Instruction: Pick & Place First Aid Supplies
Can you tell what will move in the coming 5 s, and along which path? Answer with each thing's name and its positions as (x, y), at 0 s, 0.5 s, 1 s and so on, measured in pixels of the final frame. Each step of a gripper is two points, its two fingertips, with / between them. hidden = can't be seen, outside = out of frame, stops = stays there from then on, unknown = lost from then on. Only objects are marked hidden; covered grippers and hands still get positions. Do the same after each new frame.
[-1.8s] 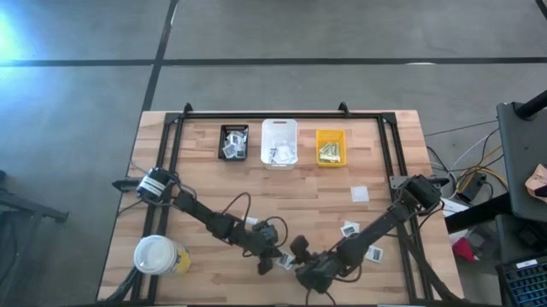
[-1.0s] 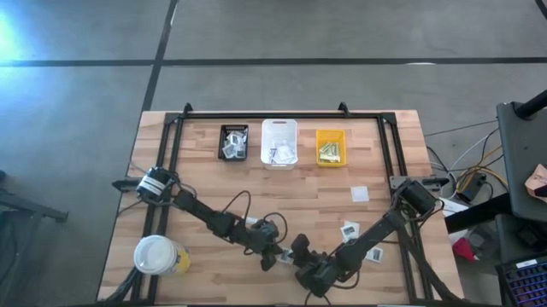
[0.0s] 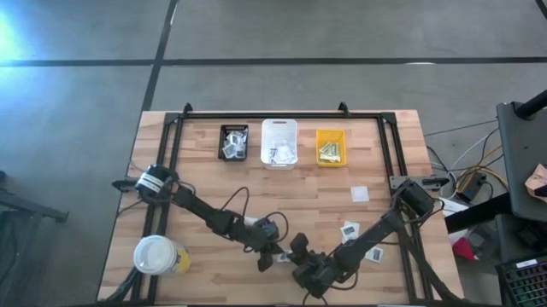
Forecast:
white packet with dark print: (285, 257) (285, 261) (284, 241) (288, 216) (285, 203) (277, 198) (271, 195) (268, 193) (265, 192) (264, 191) (248, 165)
robot's left gripper: (283, 252)/(283, 252) (276, 238)/(276, 238) (259, 218)/(259, 218) (245, 198)/(245, 198) (246, 186)/(246, 192) (251, 188)/(251, 198) (260, 187)/(260, 197) (264, 189)/(264, 198) (264, 190)/(264, 190) (264, 190)/(264, 190) (250, 166)/(250, 166)
robot's right gripper: (288, 257)/(288, 257) (287, 261)/(287, 261) (287, 242)/(287, 242) (288, 217)/(288, 217) (290, 201)/(290, 201) (278, 196)/(278, 196) (271, 194)/(271, 194) (269, 193)/(269, 193) (267, 192)/(267, 192) (268, 194)/(269, 191) (275, 191)/(277, 183)

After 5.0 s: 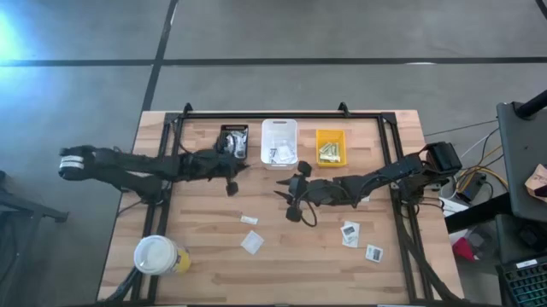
white packet with dark print: (248, 165) (232, 148) (234, 144) stops
robot's left gripper: (250, 166)/(250, 166) (232, 144)/(232, 144) (233, 143)/(233, 143) (236, 147)/(236, 147) (236, 145)/(237, 145) (234, 136)/(237, 138) (236, 137)/(238, 140) (242, 170)/(242, 172) (244, 203)/(244, 203) (242, 217)/(242, 217) (239, 216)/(239, 216)
robot's right gripper: (275, 191)/(277, 183) (276, 191)/(277, 185) (276, 191)/(277, 186) (276, 192)/(277, 186) (276, 191)/(277, 187) (277, 195)/(279, 190) (282, 206)/(283, 202) (283, 209)/(283, 207) (280, 215)/(280, 215) (269, 226)/(269, 226) (257, 230)/(257, 229)

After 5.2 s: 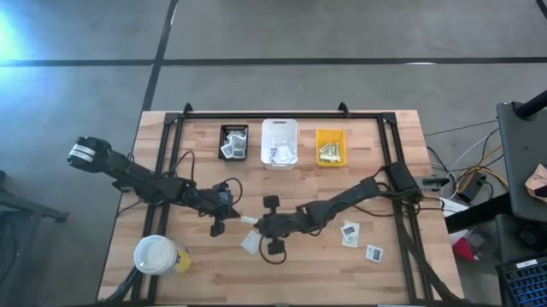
robot's left gripper: (239, 216)/(239, 216) (243, 219)/(243, 219) (242, 219)/(242, 219) (237, 223)/(237, 223) (241, 228)/(241, 228) (245, 226)/(245, 226) (249, 226)/(249, 226) stops
robot's right gripper: (254, 227)/(254, 227) (257, 228)/(257, 228) (259, 227)/(259, 227) (260, 223)/(259, 222) (263, 227)/(260, 224) (265, 228)/(262, 226) (264, 226)/(262, 223) (265, 227)/(263, 225) (266, 223)/(264, 221) (263, 223)/(261, 221) (262, 218)/(261, 217)

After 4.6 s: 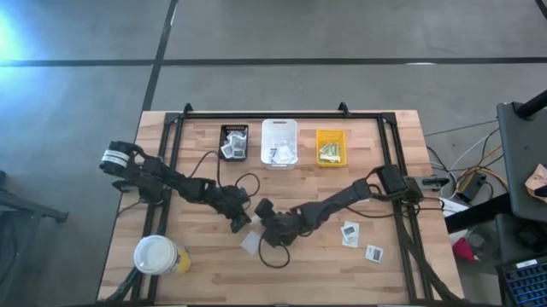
small wrapped bandage: (255, 220) (255, 220) (256, 221) (256, 222) (256, 221) (259, 219) (263, 217) (268, 212) (284, 189) (307, 162) (320, 148)
robot's left gripper: (246, 222)/(246, 222) (248, 223)/(248, 223) (248, 224)/(248, 224) (251, 225)/(251, 225) (253, 223)/(253, 223) (255, 222)/(255, 222) (255, 217)/(255, 217) stops
robot's right gripper: (262, 222)/(261, 221) (263, 219)/(262, 217) (266, 218)/(264, 217) (266, 219)/(264, 218) (265, 221)/(265, 221) (265, 219)/(265, 219) (265, 219)/(265, 219) (274, 211)/(274, 211) (288, 190)/(288, 190) (305, 165)/(305, 165) (316, 148)/(316, 148)

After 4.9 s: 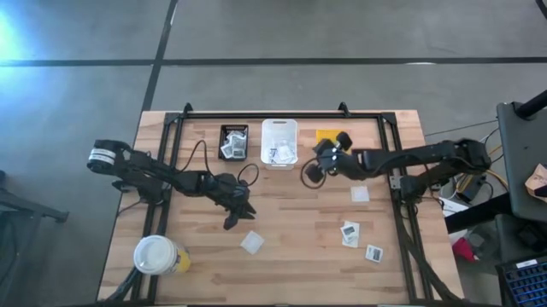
robot's left gripper: (255, 213)/(254, 218) (255, 214)/(254, 218) (255, 214)/(254, 218) (255, 214)/(254, 218) (254, 217)/(253, 221) (251, 231)/(250, 236) (246, 242)/(244, 248) (245, 239)/(244, 245) (244, 239)/(244, 245) (246, 244)/(245, 247) (243, 240)/(243, 240)
robot's right gripper: (313, 150)/(313, 150) (326, 148)/(326, 148) (330, 154)/(330, 154) (330, 155)/(330, 154) (322, 161)/(326, 158) (310, 177)/(311, 175) (299, 200)/(299, 198) (281, 229)/(281, 227) (273, 246)/(272, 244) (261, 254)/(261, 252) (262, 252)/(261, 250)

